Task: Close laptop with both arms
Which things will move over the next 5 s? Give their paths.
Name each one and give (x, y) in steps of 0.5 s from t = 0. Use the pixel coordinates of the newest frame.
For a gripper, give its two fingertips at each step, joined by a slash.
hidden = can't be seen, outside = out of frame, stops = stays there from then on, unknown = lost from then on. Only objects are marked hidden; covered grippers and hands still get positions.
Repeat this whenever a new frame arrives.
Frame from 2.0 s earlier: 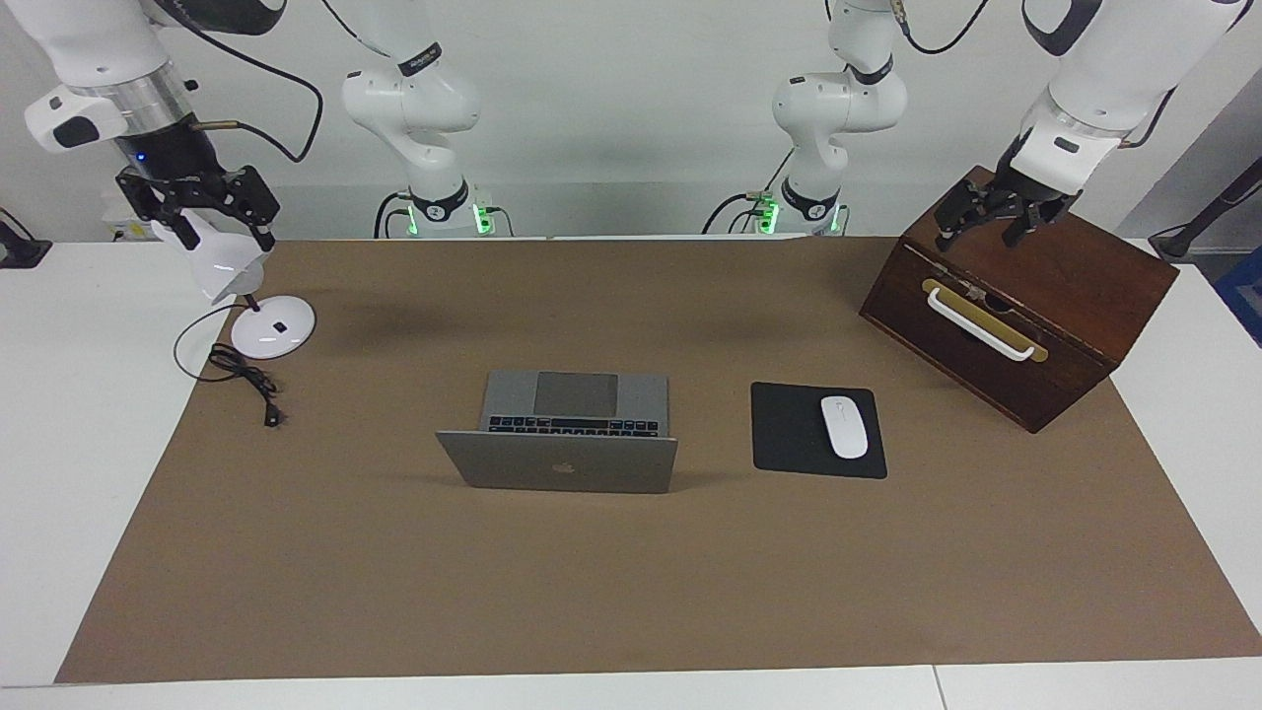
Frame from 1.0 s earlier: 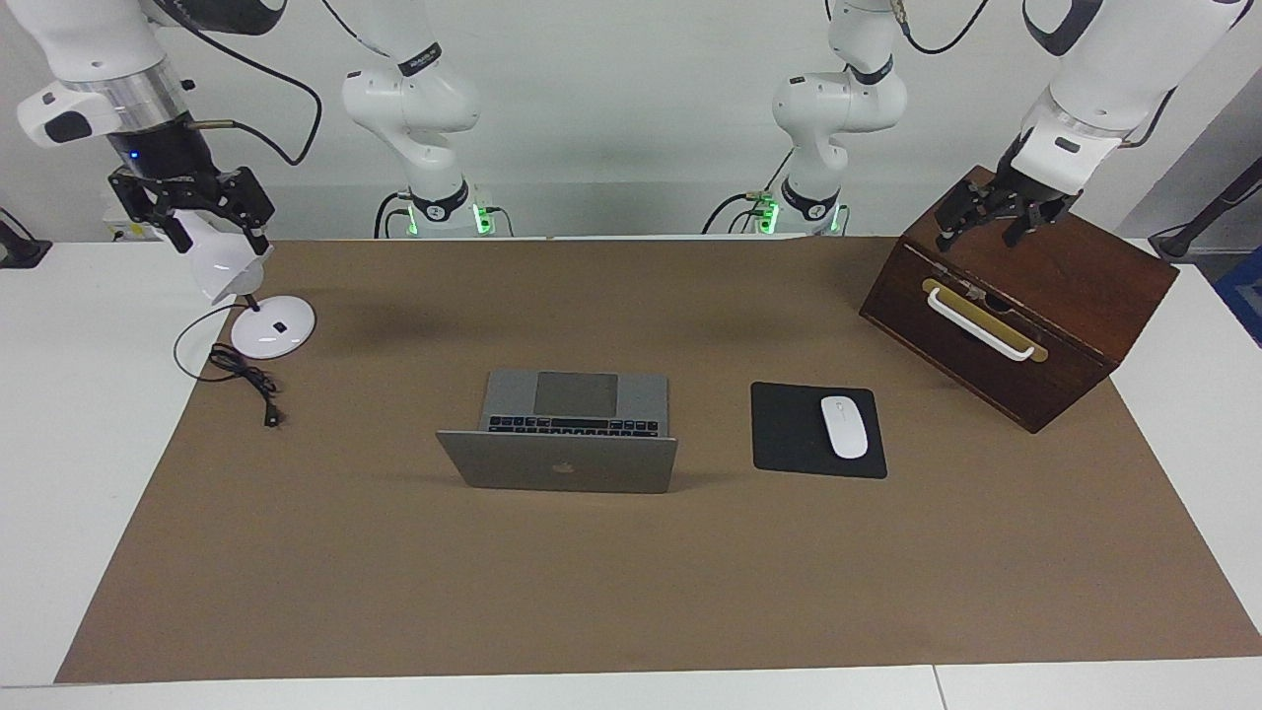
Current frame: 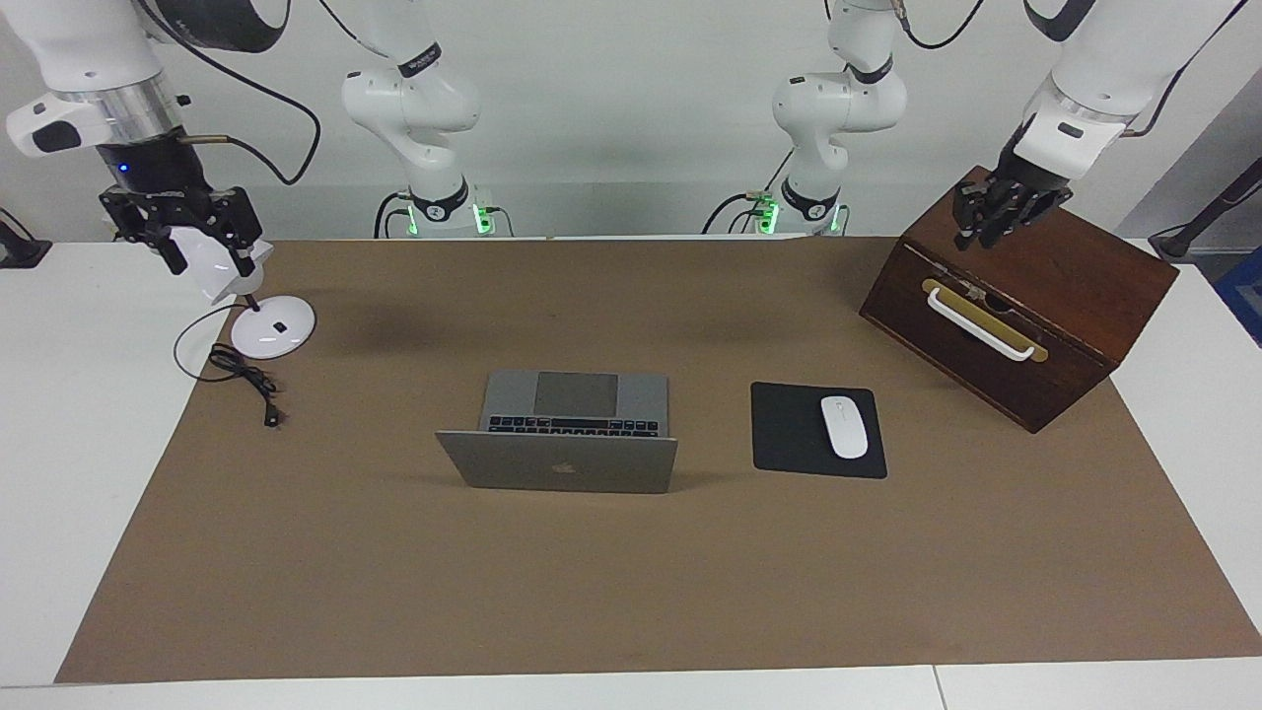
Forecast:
robot's left gripper: (961, 244)/(987, 241) (962, 247)/(963, 247) (897, 285)/(897, 285) (822, 299)/(822, 300) (741, 307)/(742, 307) (689, 341)/(689, 341) (668, 362)/(669, 362) (660, 370)/(660, 370) (653, 383)/(653, 383) stops
robot's right gripper: (180, 270)/(246, 272) (191, 346)/(211, 347) (208, 435)/(208, 435) (301, 519)/(301, 519) (421, 499)/(422, 499) (481, 473)/(482, 473) (498, 454)/(499, 454) (500, 468)/(501, 468) (541, 467)/(542, 467) stops

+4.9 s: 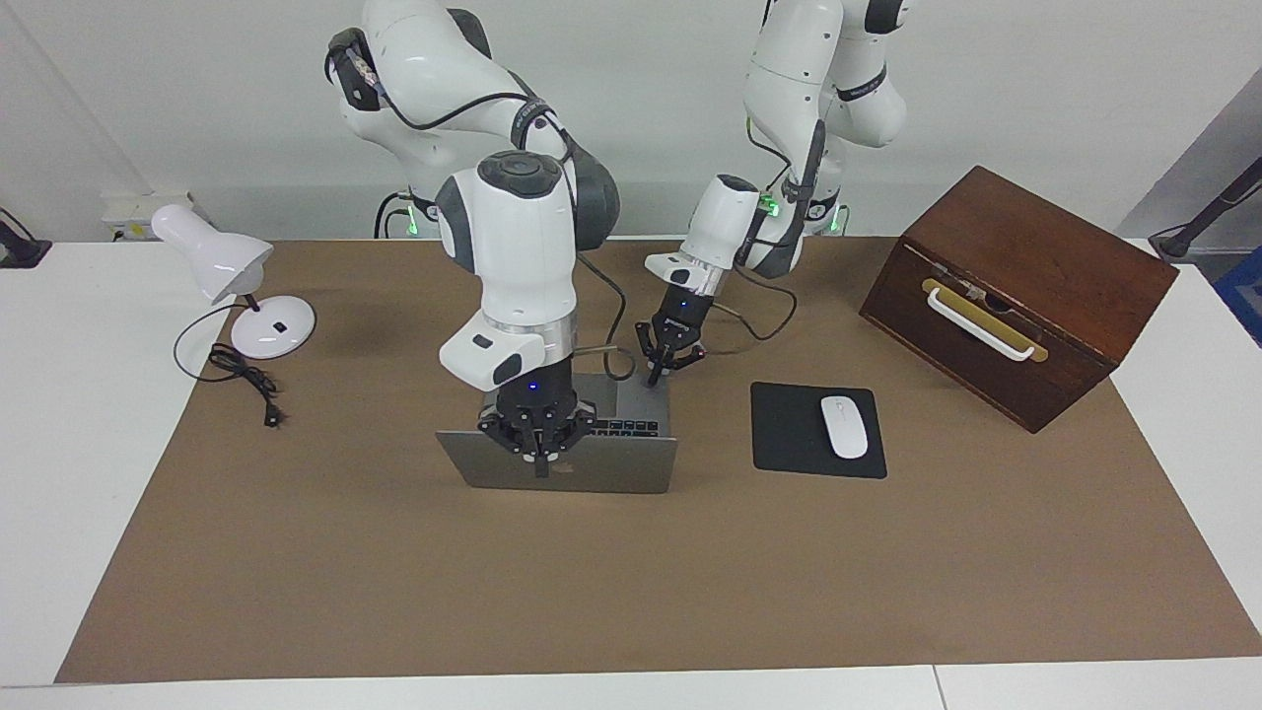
robot's right gripper: (539, 474)/(540, 474) (544, 473)/(545, 473) (547, 451)/(548, 451) (561, 424)/(562, 424) (551, 415)/(552, 415) (539, 403)/(539, 403) (529, 423)/(530, 423) (531, 430)/(531, 430) (537, 442)/(537, 442) (540, 450)/(540, 450) (540, 454)/(540, 454)

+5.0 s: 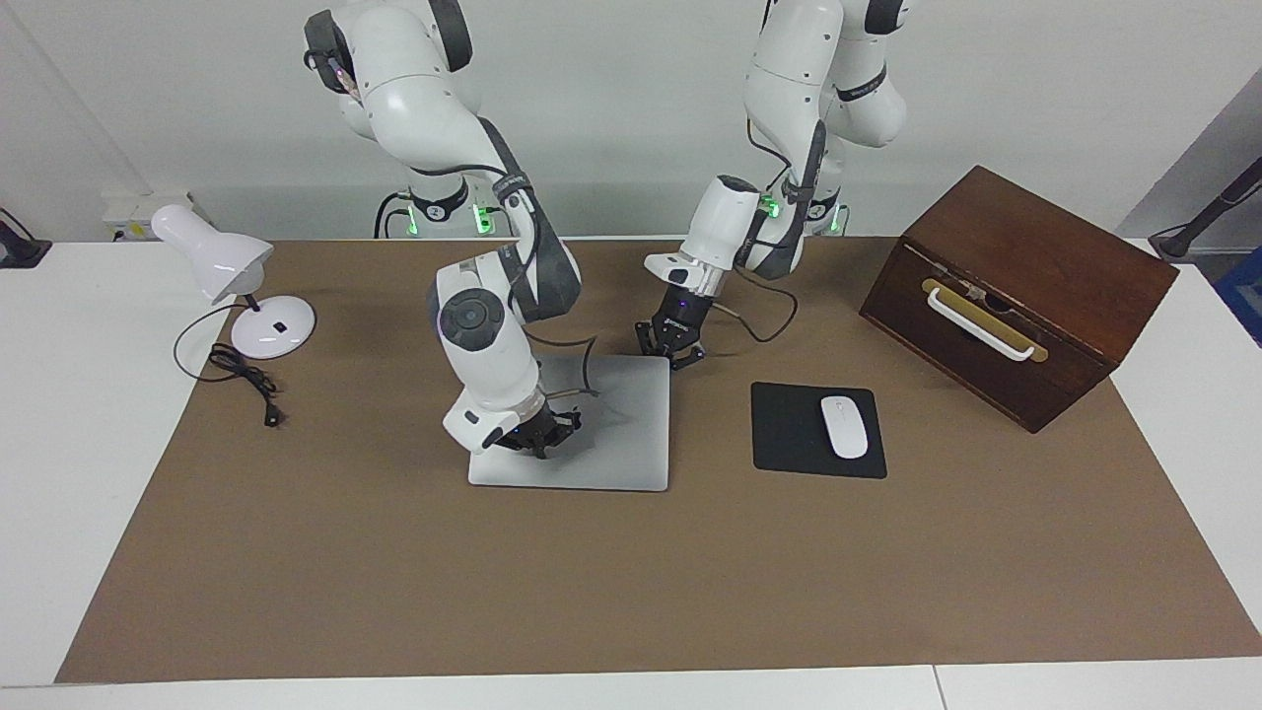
robot's left gripper: (651, 386)/(652, 386) (651, 386)/(652, 386) (651, 386)/(652, 386) (651, 386)/(652, 386) (649, 388)/(650, 389) (650, 375)/(650, 375) (659, 345)/(659, 345) (690, 316)/(690, 316) (728, 284)/(728, 284) (781, 279)/(784, 279) (816, 262)/(865, 273)
robot's right gripper: (540, 454)/(540, 454) (538, 455)/(539, 455) (459, 458)/(460, 458) (321, 402)/(355, 396) (181, 330)/(260, 326) (220, 273)/(295, 275) (266, 283)/(341, 282) (286, 301)/(359, 299) stops

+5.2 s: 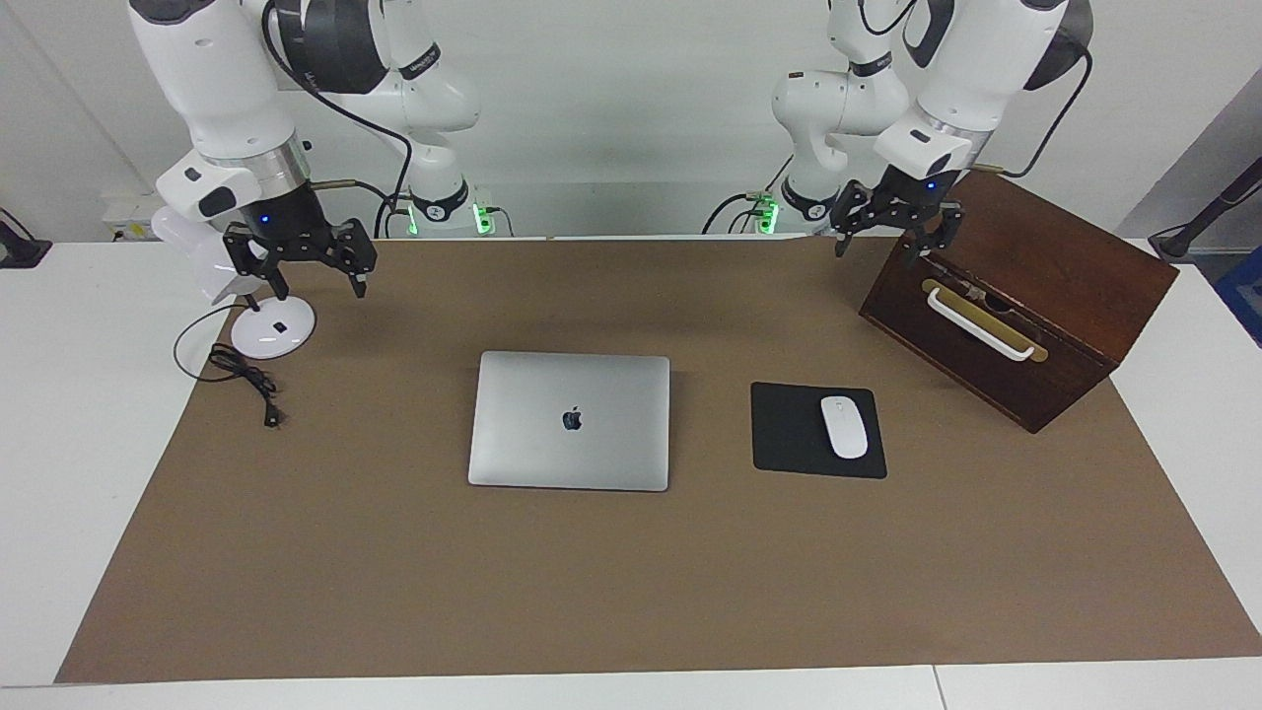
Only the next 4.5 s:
robot's left gripper: (845, 252)/(907, 263) (929, 237)/(994, 240) (971, 226)/(1039, 225) (965, 235)/(1030, 234) (959, 245)/(1023, 244) (956, 246)/(1020, 244) stops

